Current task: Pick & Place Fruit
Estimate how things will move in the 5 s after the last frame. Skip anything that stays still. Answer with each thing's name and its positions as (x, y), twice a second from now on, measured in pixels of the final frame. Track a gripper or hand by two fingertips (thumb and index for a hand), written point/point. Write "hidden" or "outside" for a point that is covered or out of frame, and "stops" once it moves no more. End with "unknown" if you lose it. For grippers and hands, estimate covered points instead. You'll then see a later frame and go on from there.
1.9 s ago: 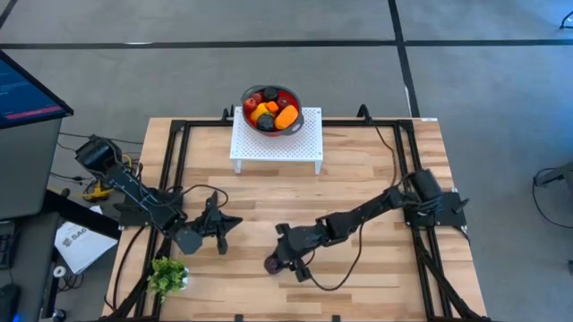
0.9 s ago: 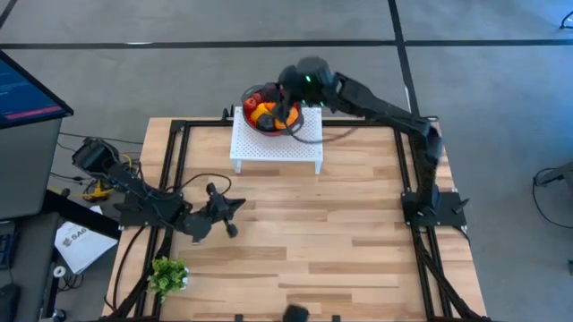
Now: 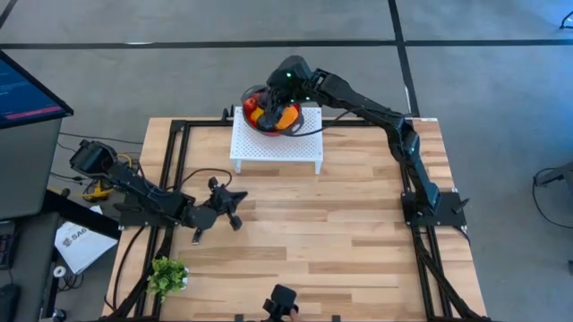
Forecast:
robot's left gripper: (247, 193)/(247, 193) (248, 195)/(248, 195) (249, 195)/(249, 195) (249, 195)/(249, 195) (249, 201)/(249, 202) (248, 207)/(248, 207) (249, 205)/(250, 205) (239, 210)/(240, 211) (201, 221)/(210, 228) (200, 220)/(212, 227) (196, 213)/(207, 219)
robot's right gripper: (264, 103)/(271, 93) (263, 105)/(270, 94) (263, 105)/(270, 93) (260, 102)/(266, 90) (286, 120)/(289, 110) (307, 159)/(308, 158) (318, 211)/(318, 211) (322, 220)/(322, 219) (321, 219)/(321, 219) stops

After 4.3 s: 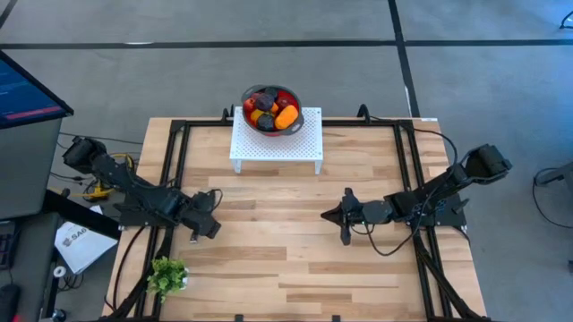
black knife: (203, 216) (205, 216) (206, 216) (216, 217) (262, 217) (273, 179) (275, 155) (274, 151) (273, 147) stops
robot's left gripper: (198, 220)/(211, 228) (205, 216)/(215, 223) (197, 214)/(207, 220) (212, 222)/(214, 224) (263, 226)/(264, 230) (273, 171)/(274, 176) (271, 146)/(271, 151) (267, 142)/(268, 148) (268, 142)/(269, 149) (272, 174)/(274, 181) (251, 213)/(251, 218)

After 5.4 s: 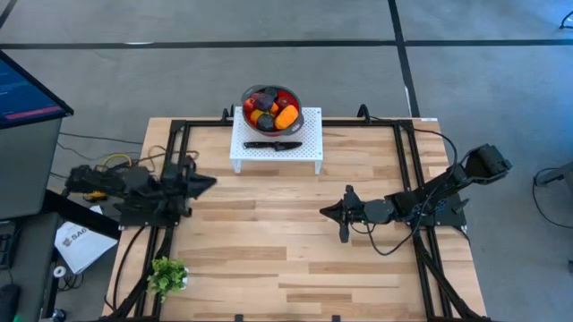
robot's left gripper: (220, 182)/(220, 183) (222, 186)/(222, 186) (227, 185)/(227, 185) (226, 191)/(226, 192) (226, 191)/(226, 191) (219, 186)/(219, 186) (224, 188)/(224, 188) (231, 198)/(230, 198) (231, 201)/(231, 201) (225, 194)/(225, 194) (225, 193)/(225, 193)

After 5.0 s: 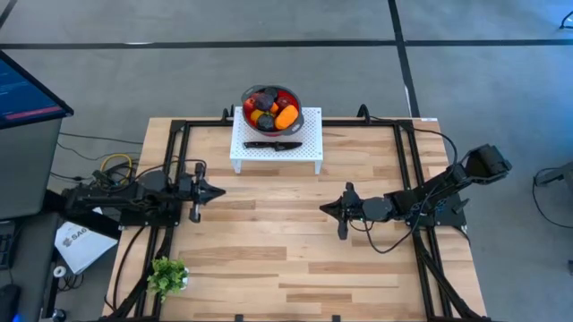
robot's right gripper: (319, 208)/(319, 208) (319, 208)/(319, 208) (332, 209)/(332, 209) (353, 202)/(353, 202) (361, 202)/(361, 201) stops

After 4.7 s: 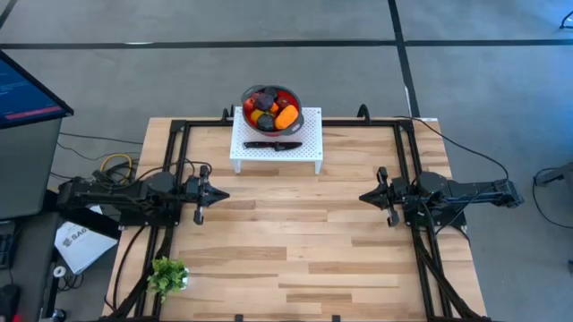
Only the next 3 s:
hand on the left: outside (13, 286)/(0, 291) (23, 292)/(0, 303) stops

